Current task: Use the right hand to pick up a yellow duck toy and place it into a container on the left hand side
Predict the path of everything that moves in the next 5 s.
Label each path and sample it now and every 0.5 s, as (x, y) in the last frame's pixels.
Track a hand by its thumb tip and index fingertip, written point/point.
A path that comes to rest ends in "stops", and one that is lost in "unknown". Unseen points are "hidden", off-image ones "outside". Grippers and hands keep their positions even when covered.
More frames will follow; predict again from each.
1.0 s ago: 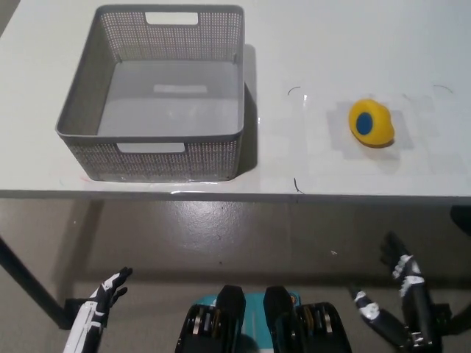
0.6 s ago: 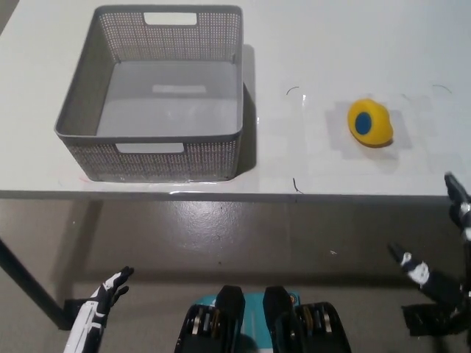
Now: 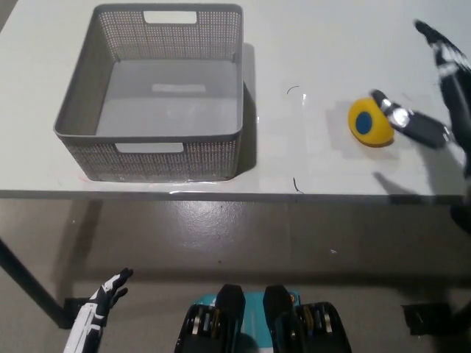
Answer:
yellow rubber duck toy: (371, 123) (374, 123) (373, 122) (376, 121) (375, 121) (371, 121) (369, 121) (372, 120) (375, 84) hidden hidden
left robot hand: (102, 286)/(127, 269) (99, 289)/(124, 272) (98, 289)/(124, 272) (99, 286)/(125, 269) (101, 280)/(126, 263) (103, 272)/(128, 255) (103, 268)/(129, 252) (103, 263)/(130, 247) stops
right robot hand: (373, 92)/(416, 22) (344, 80)/(368, 17) (367, 120)/(384, 69) (369, 123)/(389, 77) (356, 129)/(381, 86) (340, 131)/(365, 91) (346, 126)/(365, 95) (352, 121)/(368, 90) (355, 86)/(373, 48) outside outside

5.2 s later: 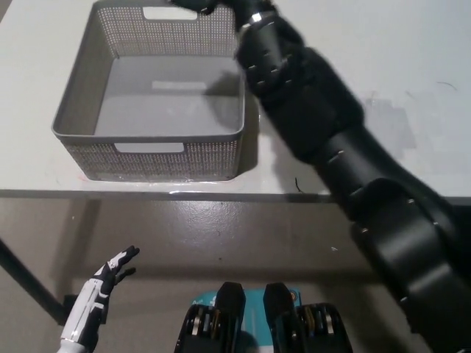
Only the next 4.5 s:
yellow rubber duck toy: hidden (147, 8) (160, 46) (180, 98) (199, 86) (194, 86) stops
left robot hand: (107, 263)/(133, 246) (113, 260)/(139, 245) (121, 253)/(148, 239) (126, 248)/(153, 234) (128, 243)/(154, 230) (129, 239)/(156, 227) (131, 235)/(157, 223) (129, 238)/(155, 226) (128, 241)/(155, 229) (129, 245)/(156, 232)
right robot hand: outside (117, 5)/(141, 0) (122, 16)/(145, 0) (142, 28)/(166, 0) (219, 10)/(261, 0) (340, 79)/(403, 25) (374, 221)/(429, 145) (340, 285)/(380, 230) (331, 298)/(370, 253) (331, 297)/(369, 251)

